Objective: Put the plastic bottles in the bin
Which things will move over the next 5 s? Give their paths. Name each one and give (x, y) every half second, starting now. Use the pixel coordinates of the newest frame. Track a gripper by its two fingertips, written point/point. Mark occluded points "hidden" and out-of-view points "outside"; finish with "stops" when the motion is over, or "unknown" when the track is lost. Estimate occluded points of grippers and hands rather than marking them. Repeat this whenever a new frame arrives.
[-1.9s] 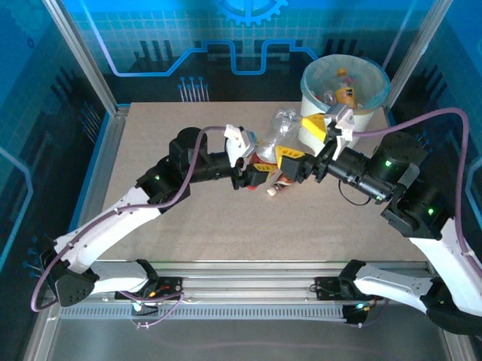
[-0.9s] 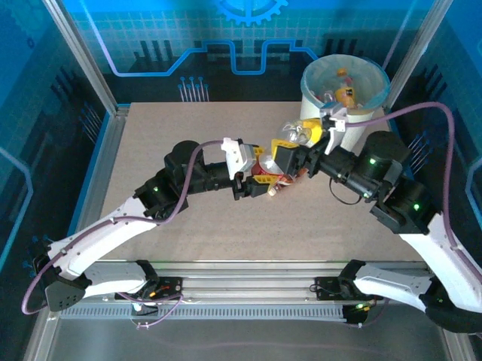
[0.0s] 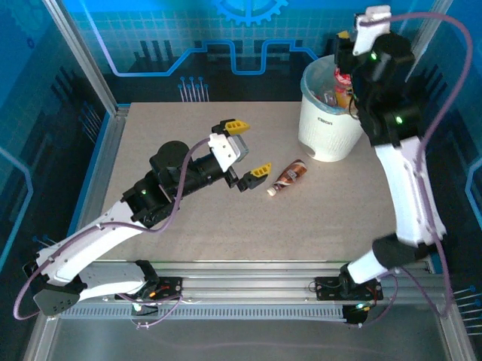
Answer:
clear cola bottle with red label: (345, 66) (366, 77) (370, 81) (370, 84) (371, 85) (372, 85) (373, 85) (369, 86) (361, 85) (355, 84) (356, 83)
robot's left gripper: (250, 128)/(270, 162) (246, 126)/(267, 159) (250, 128)/(270, 160) (248, 128)/(269, 160) (248, 128)/(269, 161) (250, 131)/(270, 163) (252, 133)/(272, 164) (258, 136)/(277, 166) stops
robot's right gripper: (348, 35)/(374, 33) (365, 45)/(386, 43) (362, 66)/(381, 67) (360, 69)/(383, 71) (358, 59)/(387, 62) (356, 71)/(372, 72) (350, 73)/(367, 75) (369, 66)/(398, 73) (350, 75)/(374, 76) (347, 82)/(361, 82) (353, 84)/(363, 85)

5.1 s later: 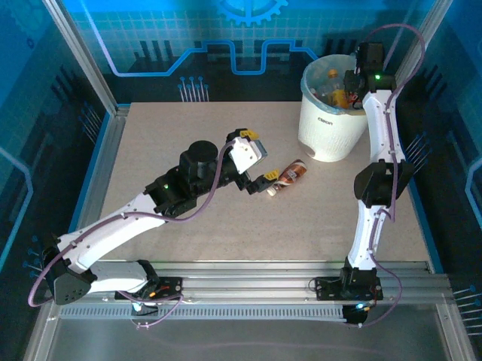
brown coffee bottle: (288, 177) (288, 177) (288, 177) (288, 177) (287, 177) (285, 173) (278, 151) (281, 140) (306, 119) (331, 97) (340, 91)
robot's left gripper: (258, 138)/(277, 169) (258, 140)/(277, 171) (257, 140)/(277, 168) (276, 167)/(291, 185) (277, 175)/(290, 187) (274, 178)/(282, 185) (268, 155)/(276, 163) (275, 147)/(283, 157) (261, 131)/(280, 153) (256, 130)/(277, 152) (252, 130)/(273, 151)
robot's right gripper: (352, 85)/(363, 85) (351, 85)/(364, 86) (357, 76)/(383, 80) (354, 110)/(381, 114) (354, 124)/(382, 128) (356, 129)/(384, 133) (315, 132)/(341, 128) (276, 129)/(296, 123) (300, 88)/(316, 85) (337, 59)/(356, 57) (337, 73)/(357, 69)

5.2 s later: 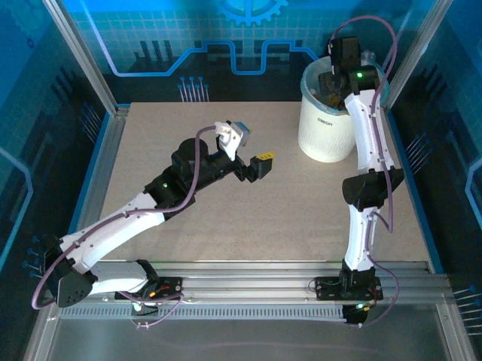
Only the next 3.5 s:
clear cola bottle with red label: (361, 82) (362, 83) (352, 83) stops
robot's left gripper: (252, 131)/(273, 152) (253, 132)/(275, 152) (256, 135)/(277, 154) (193, 124)/(221, 127) (137, 173)/(163, 166) (148, 175)/(173, 172) (154, 168)/(179, 167) (158, 167)/(182, 167)
robot's right gripper: (330, 84)/(359, 78) (353, 61)/(378, 62) (346, 79)/(362, 81) (357, 88)/(383, 93) (335, 182)/(360, 183) (319, 180)/(342, 178) (310, 169)/(334, 165) (310, 169)/(335, 166)

